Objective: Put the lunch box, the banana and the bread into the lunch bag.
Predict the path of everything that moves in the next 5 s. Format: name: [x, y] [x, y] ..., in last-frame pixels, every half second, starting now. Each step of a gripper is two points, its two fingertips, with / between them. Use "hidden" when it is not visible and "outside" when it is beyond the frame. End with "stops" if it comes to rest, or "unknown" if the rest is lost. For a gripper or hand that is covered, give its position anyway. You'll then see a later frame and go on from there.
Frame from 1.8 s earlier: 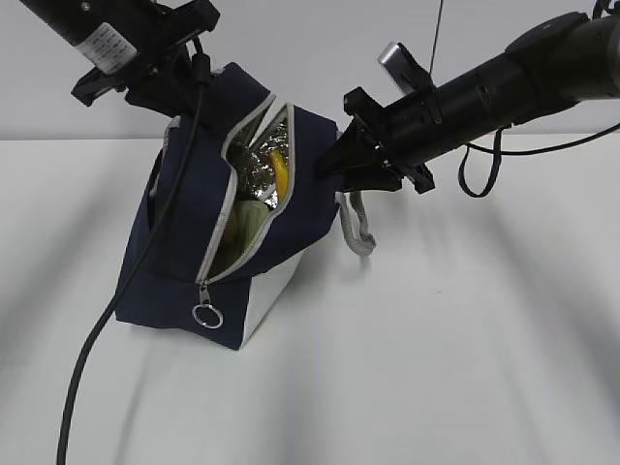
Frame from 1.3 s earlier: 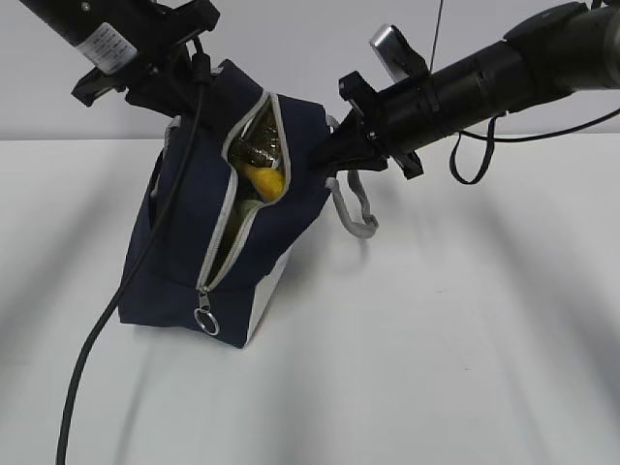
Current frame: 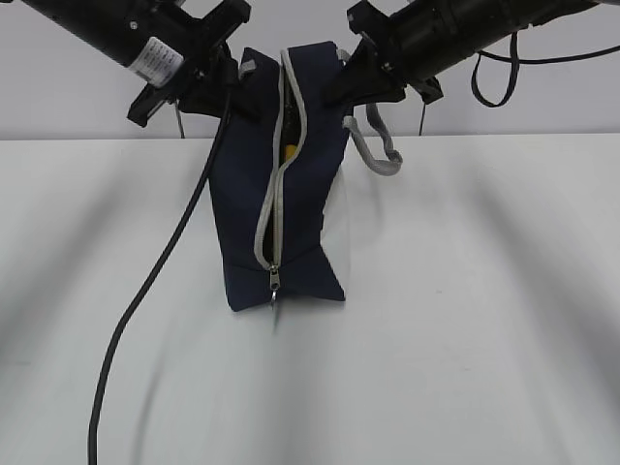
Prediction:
navy and white lunch bag: [281, 178] [285, 184] [296, 192] stops
yellow banana: [289, 160] [288, 171] [305, 196] hidden hidden hidden hidden hidden hidden hidden hidden
robot's left gripper: [260, 118]/[260, 118] [245, 121]/[253, 114] [193, 89]/[213, 69] [159, 69]/[183, 50] [149, 47]/[174, 27] [132, 34]/[158, 15] [132, 36]/[158, 18] [132, 36]/[157, 19] [131, 37]/[155, 20] [132, 47]/[156, 31] [124, 161]/[149, 149]
robot's right gripper: [326, 102]/[327, 103] [314, 96]/[333, 109] [331, 73]/[361, 84] [379, 17]/[413, 24] [346, 41]/[382, 37] [317, 56]/[355, 46] [366, 219]/[401, 201] [343, 252]/[377, 225] [313, 240]/[354, 213] [312, 310]/[352, 284] [312, 330]/[340, 309]

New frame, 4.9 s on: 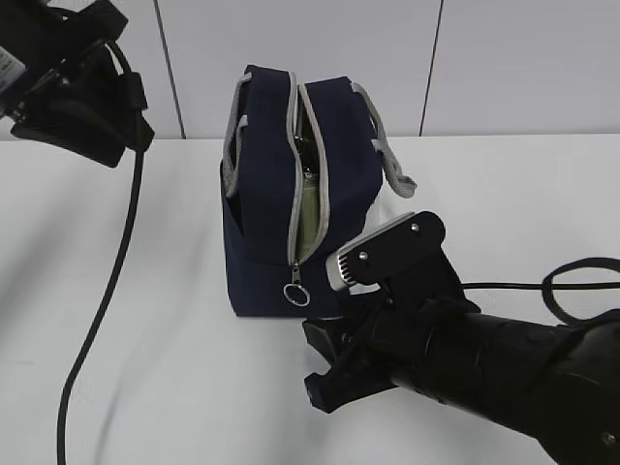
robot's right gripper: [308, 336]/[337, 314] [339, 294]/[365, 277] [322, 306]/[346, 287] [329, 318]/[352, 301] [318, 307]/[342, 286] [302, 309]/[325, 288] [294, 316]/[312, 297] [291, 310]/[305, 295] [292, 309]/[302, 298] [298, 303]/[298, 303] [293, 297]/[293, 297]

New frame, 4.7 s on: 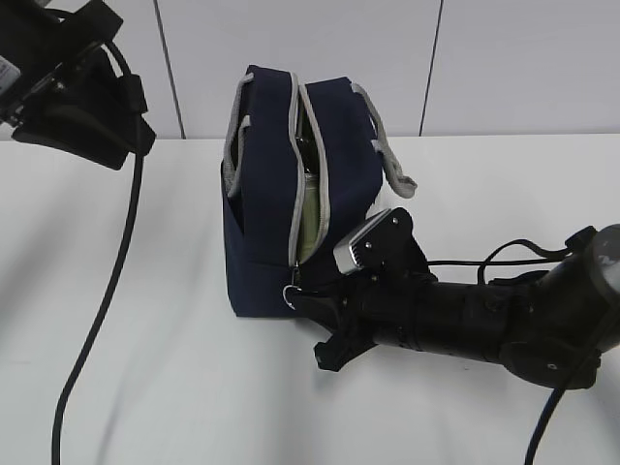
navy and white lunch bag: [296, 192] [296, 192] [296, 192] [296, 192] [296, 192] [295, 192] [293, 192] [287, 192] [278, 192] [267, 190] [263, 188]
robot's left gripper: [129, 159]/[152, 147] [130, 158]/[152, 147] [130, 158]/[151, 147] [130, 158]/[151, 147] [130, 158]/[152, 147] [130, 158]/[152, 147] [130, 158]/[152, 147] [130, 158]/[151, 147] [133, 152]/[153, 142] [144, 134]/[163, 126] [146, 131]/[165, 123]
robot's right gripper: [297, 304]/[297, 304] [292, 301]/[292, 301] [297, 304]/[297, 304] [294, 279]/[294, 279] [292, 261]/[292, 261] [288, 259]/[288, 259] [279, 237]/[279, 237] [264, 206]/[264, 206] [244, 160]/[244, 160] [233, 111]/[233, 111] [230, 102]/[230, 102]

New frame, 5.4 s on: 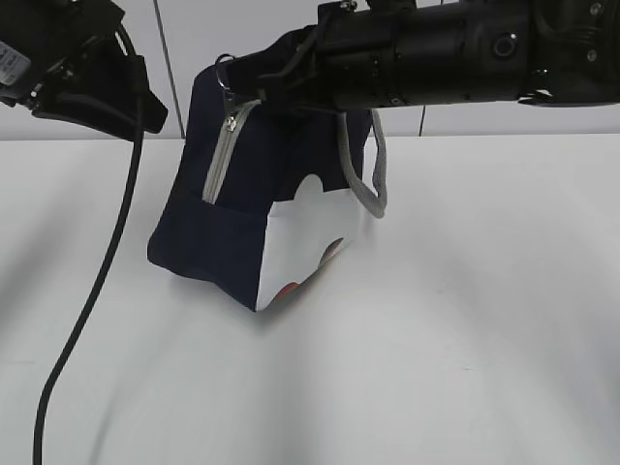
navy and white lunch bag: [258, 186] [256, 196] [258, 195] [256, 198] [256, 198] [256, 198] [256, 198] [257, 199] stops
robot's left gripper: [146, 130]/[165, 123] [147, 129]/[165, 121] [173, 125]/[189, 119] [167, 111]/[195, 116] [144, 100]/[161, 106] [161, 102]/[170, 103] [184, 106]/[192, 108] [196, 118]/[202, 122] [203, 127]/[204, 127] stops
robot's right gripper: [233, 72]/[233, 72] [247, 55]/[247, 55] [259, 50]/[259, 50] [255, 55]/[255, 55] [255, 56]/[255, 56] [255, 57]/[255, 57] [255, 57]/[255, 57] [252, 57]/[252, 57] [252, 58]/[252, 58] [251, 54]/[251, 54] [265, 34]/[265, 34]

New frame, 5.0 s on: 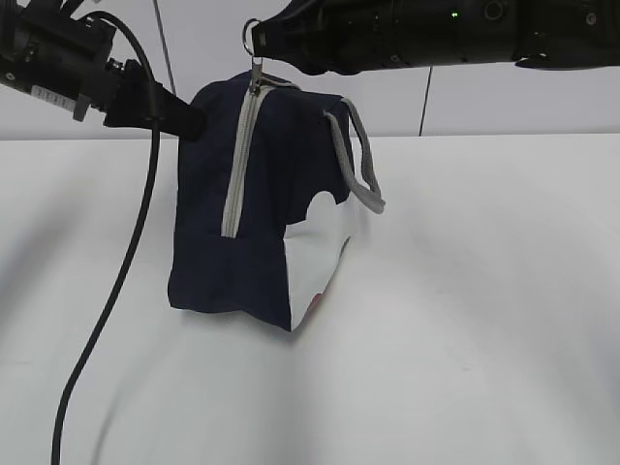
navy and white lunch bag: [262, 199] [260, 198] [257, 203] [254, 208] [252, 213] [252, 215] [252, 217] [250, 217] [241, 211] [226, 212] [225, 212]
robot's left gripper: [203, 130]/[203, 130] [197, 141]/[197, 141] [190, 153]/[190, 153] [178, 167]/[179, 167] [171, 177]/[171, 177] [168, 180]/[168, 180] [167, 188]/[167, 188] [168, 200]/[168, 200] [166, 146]/[167, 146] [159, 112]/[172, 110] [165, 63]/[189, 55]
robot's right gripper: [264, 35]/[264, 35] [267, 24]/[267, 24] [280, 25]/[280, 25] [288, 52]/[288, 52] [299, 67]/[299, 67] [292, 67]/[292, 67] [300, 67]/[300, 67] [296, 91]/[296, 91] [281, 72]/[281, 72] [287, 73]/[287, 73] [285, 75]/[285, 75]

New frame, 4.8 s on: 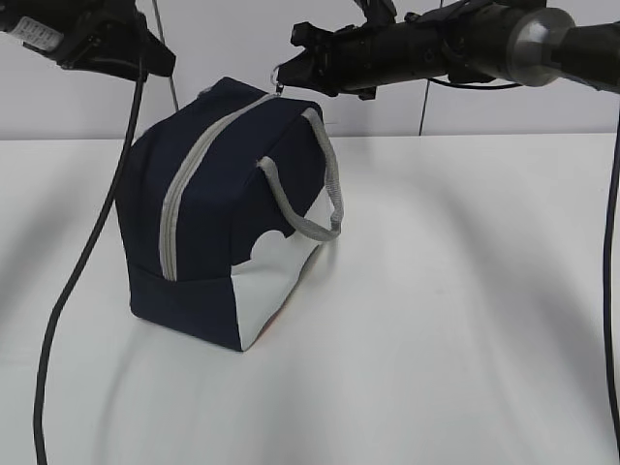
robot's left gripper: [154, 74]/[174, 68] [191, 65]/[213, 58] [216, 90]/[239, 86] [225, 92]/[238, 90] [234, 98]/[236, 97] [234, 95]/[236, 95] [232, 81]/[233, 80] [238, 77]/[240, 77] stops
robot's right gripper: [285, 75]/[285, 75] [285, 75]/[285, 75] [285, 75]/[285, 75] [285, 75]/[285, 75] [287, 75]/[287, 75] [298, 76]/[298, 76] [298, 77]/[298, 77] [298, 81]/[298, 81] [299, 103]/[299, 103] [302, 111]/[302, 111] [303, 111]/[303, 111]

